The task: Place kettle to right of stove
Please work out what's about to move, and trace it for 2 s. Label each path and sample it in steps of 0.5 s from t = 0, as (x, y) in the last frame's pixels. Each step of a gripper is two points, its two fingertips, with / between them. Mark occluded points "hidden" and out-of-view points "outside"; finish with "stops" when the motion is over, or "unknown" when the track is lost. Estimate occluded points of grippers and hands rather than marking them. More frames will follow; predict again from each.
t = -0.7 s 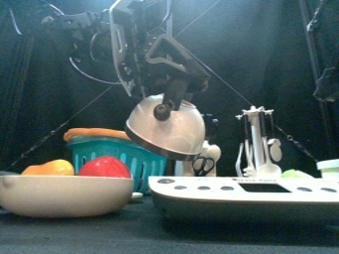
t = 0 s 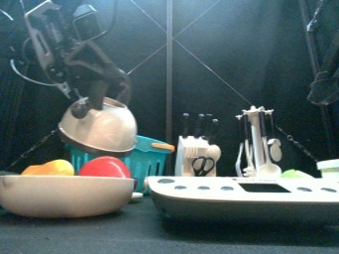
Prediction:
white toy kettle: (99, 119) (49, 122) (33, 142) (43, 154) (49, 160)
beige pan: (66, 195) (66, 195) (66, 195) (72, 196) (75, 197)
yellow toy food: (49, 174) (49, 174) (49, 174) (58, 175) (63, 176)
robot's left gripper: (134, 92)/(131, 75) (83, 92)/(75, 72) (64, 117)/(57, 98) (73, 133)/(67, 106) (77, 126)/(71, 100)
robot's right gripper: (315, 97)/(328, 100) (310, 100)/(324, 103) (308, 104)/(322, 106) (306, 109)/(320, 111) (306, 109)/(320, 111)

